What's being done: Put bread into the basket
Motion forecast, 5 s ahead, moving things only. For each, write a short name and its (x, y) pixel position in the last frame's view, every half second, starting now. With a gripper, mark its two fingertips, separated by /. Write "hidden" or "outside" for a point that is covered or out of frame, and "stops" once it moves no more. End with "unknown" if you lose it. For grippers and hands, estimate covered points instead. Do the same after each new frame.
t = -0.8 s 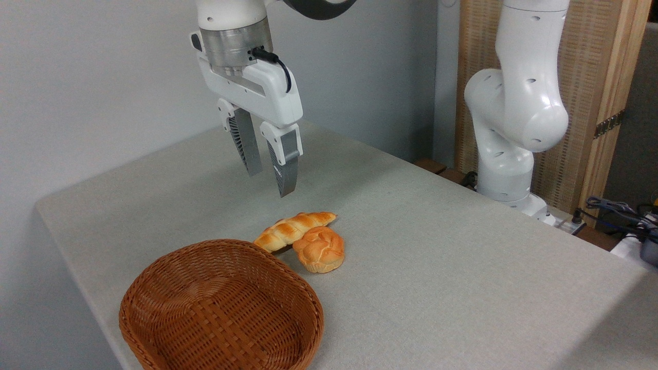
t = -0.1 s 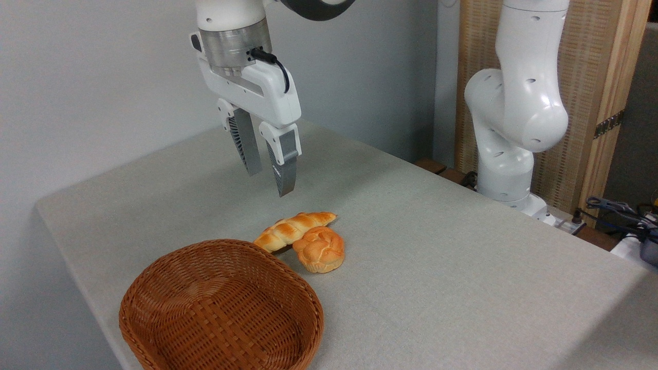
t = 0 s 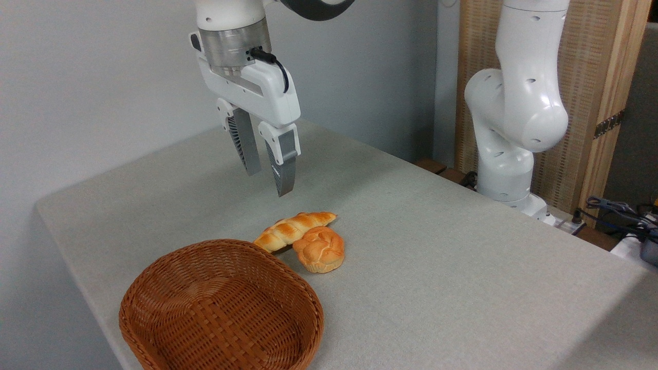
long braided bread: (292, 231) (292, 231) (292, 231) (291, 231) (290, 231) (289, 230) (288, 229) (286, 227) (285, 223) (280, 214) (263, 204)
robot gripper: (254, 174)/(285, 194) (258, 193)/(287, 215) (264, 214)/(290, 238) (264, 225)/(287, 250) (261, 227)/(281, 251) (261, 229)/(278, 250) (262, 232)/(276, 248) (262, 231)/(275, 245) (261, 224)/(273, 237) (257, 212)/(267, 224) (239, 201)/(248, 213)

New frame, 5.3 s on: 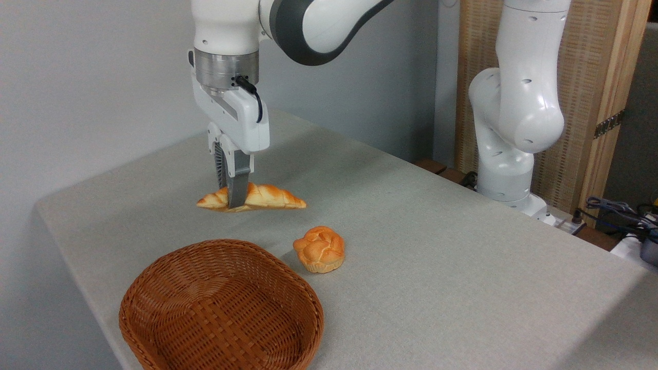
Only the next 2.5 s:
long braided bread: (251, 198) (199, 226) (193, 248) (191, 251) (207, 293) (207, 293)
robot gripper: (226, 195)/(235, 208) (173, 221)/(185, 235) (167, 246)/(181, 262) (161, 249)/(179, 269) (152, 240)/(184, 273) (200, 208)/(235, 235)

